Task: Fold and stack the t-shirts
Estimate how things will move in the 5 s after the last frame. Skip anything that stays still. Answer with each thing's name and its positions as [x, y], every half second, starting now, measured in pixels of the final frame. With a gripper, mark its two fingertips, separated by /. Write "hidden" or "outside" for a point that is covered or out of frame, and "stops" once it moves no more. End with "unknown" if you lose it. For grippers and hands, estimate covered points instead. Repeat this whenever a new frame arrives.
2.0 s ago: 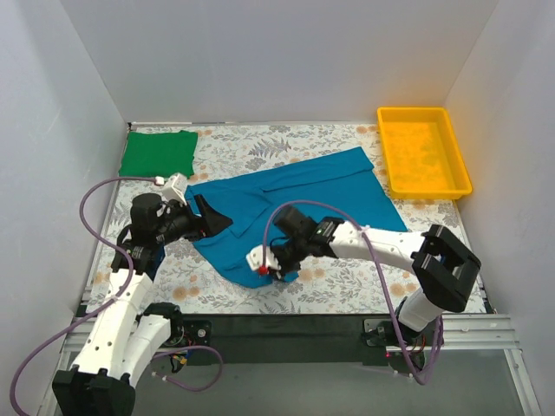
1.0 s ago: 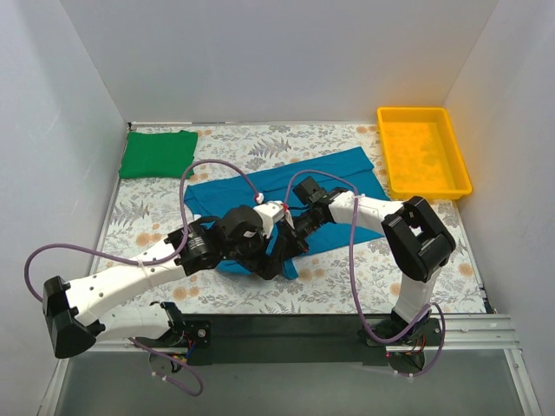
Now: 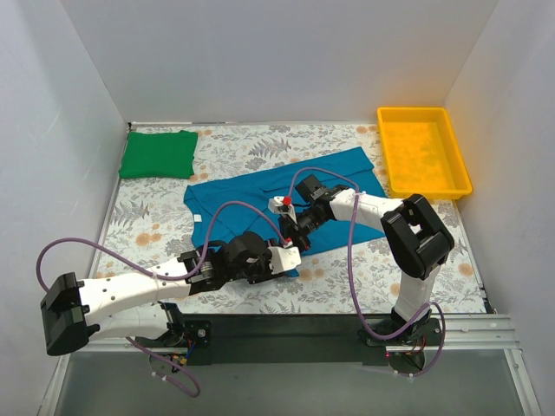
robot's left gripper: [270, 255]/[273, 268] [271, 259]/[272, 261] [268, 262]/[269, 264] [266, 265]/[267, 267] [266, 263]/[266, 265] [263, 259]/[263, 261] [248, 257]/[249, 259] [251, 266]/[251, 269] [250, 276]/[250, 278] [249, 269]/[249, 271] [242, 237]/[243, 239]
robot's right gripper: [274, 261]/[274, 261] [275, 260]/[275, 259] [332, 226]/[333, 215] [392, 248]/[391, 240] [401, 237]/[400, 230] [401, 229]/[401, 229] [392, 228]/[392, 228] [391, 207]/[391, 207] [392, 195]/[392, 195] [391, 196]/[391, 196] [386, 195]/[386, 195]

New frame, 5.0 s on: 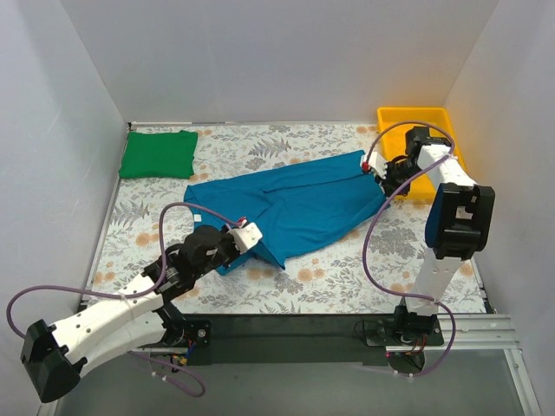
teal t-shirt: [284, 208] [285, 203] [285, 201] [285, 199] stops
robot's left gripper: [242, 238]/[244, 240] [233, 216]/[235, 217] [229, 203]/[230, 205] [225, 188]/[227, 190] [225, 188]/[227, 189] [221, 189]/[223, 190] [222, 191]/[224, 192] [224, 183]/[226, 185] [226, 176]/[228, 177] [229, 169]/[231, 170] [233, 166]/[234, 167]
robot's right gripper: [386, 196]/[386, 196] [385, 187]/[385, 187] [383, 182]/[383, 182] [381, 181]/[381, 181] [379, 180]/[379, 180] [379, 180]/[379, 180] [380, 182]/[380, 182] [371, 176]/[374, 171] [352, 188]/[357, 180] [348, 201]/[353, 193] [350, 198]/[355, 190]

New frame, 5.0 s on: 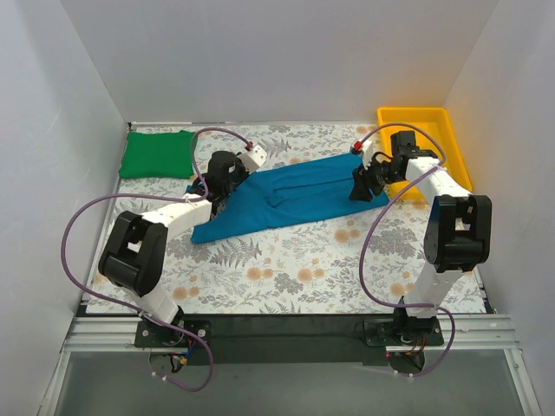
robot's left gripper: [233, 165]/[235, 167] [233, 165]/[234, 166] [206, 165]/[229, 173] [196, 226]/[217, 215] [198, 231]/[217, 218] [197, 235]/[216, 221] [197, 235]/[216, 222] [197, 235]/[216, 222] [197, 234]/[216, 221] [198, 245]/[214, 228] [204, 252]/[217, 232]
robot's right gripper: [350, 198]/[355, 189] [350, 197]/[356, 189] [335, 204]/[339, 194] [299, 198]/[303, 191] [267, 199]/[274, 196] [264, 200]/[271, 198] [262, 196]/[268, 193] [260, 180]/[265, 176] [264, 186]/[267, 183] [271, 201]/[273, 199] [279, 203]/[282, 194]

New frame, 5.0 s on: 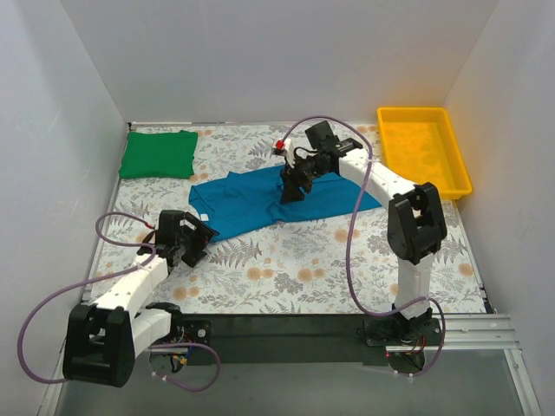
teal t-shirt: [285, 193] [283, 195] [271, 204] [267, 206] [272, 210] [296, 224] [298, 225] [298, 225] [298, 223] [294, 210] [293, 205]
robot's left gripper: [205, 252]/[217, 233] [211, 238]/[212, 236] [183, 247]/[184, 244] [181, 248]/[182, 246] [181, 248]/[182, 246] [200, 247]/[201, 245] [186, 241]/[197, 224] [194, 210]/[202, 202] [207, 197]/[208, 196] [220, 157]/[221, 156] [218, 140]/[229, 132]
robot's right gripper: [280, 203]/[283, 193] [306, 215]/[308, 204] [339, 243]/[338, 223] [350, 226]/[347, 207] [360, 221]/[360, 221] [387, 257]/[386, 253] [359, 238]/[360, 211] [324, 229]/[326, 215] [330, 229]/[332, 215] [331, 229]/[334, 215] [327, 226]/[332, 212]

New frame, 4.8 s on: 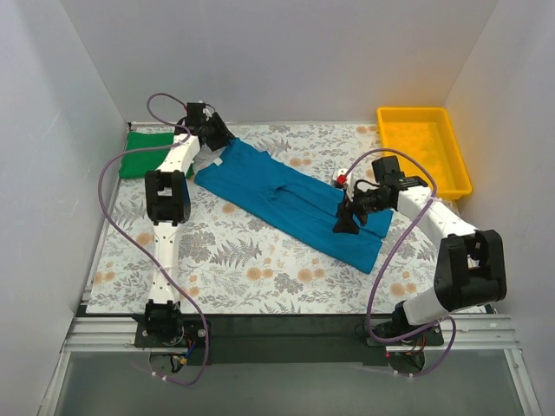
teal t-shirt: [293, 205] [293, 205] [293, 205] [293, 205] [307, 205] [316, 205] [313, 205] [301, 203] [289, 200] [282, 213] [277, 216]
robot's left gripper: [227, 144]/[234, 138] [168, 148]/[191, 132] [177, 210]/[198, 194] [187, 216]/[205, 201] [211, 232]/[225, 215] [238, 197]/[247, 183] [238, 182]/[240, 181] [214, 180]/[225, 171] [185, 187]/[204, 176] [190, 202]/[208, 194] [206, 204]/[227, 197]
robot's right gripper: [332, 230]/[335, 216] [307, 173]/[319, 163] [299, 171]/[309, 168] [304, 176]/[304, 176] [328, 181]/[330, 181] [333, 187]/[345, 177] [338, 197]/[348, 184] [312, 260]/[312, 240] [310, 253]/[312, 244] [275, 272]/[275, 270] [300, 239]/[299, 219]

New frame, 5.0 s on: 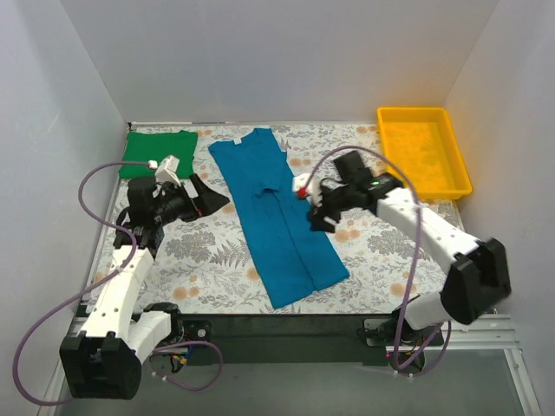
robot's left gripper: [211, 205]/[230, 199] [238, 223]/[262, 225] [222, 225]/[248, 224] stops
robot's right gripper: [308, 231]/[309, 210] [320, 183]/[328, 175] [290, 149]/[300, 150] [282, 151]/[289, 154] [286, 154]/[286, 154] [286, 153]/[286, 153] [280, 155]/[280, 155] [273, 158]/[273, 158] [267, 159]/[267, 159] [263, 161]/[263, 161] [255, 165]/[255, 165]

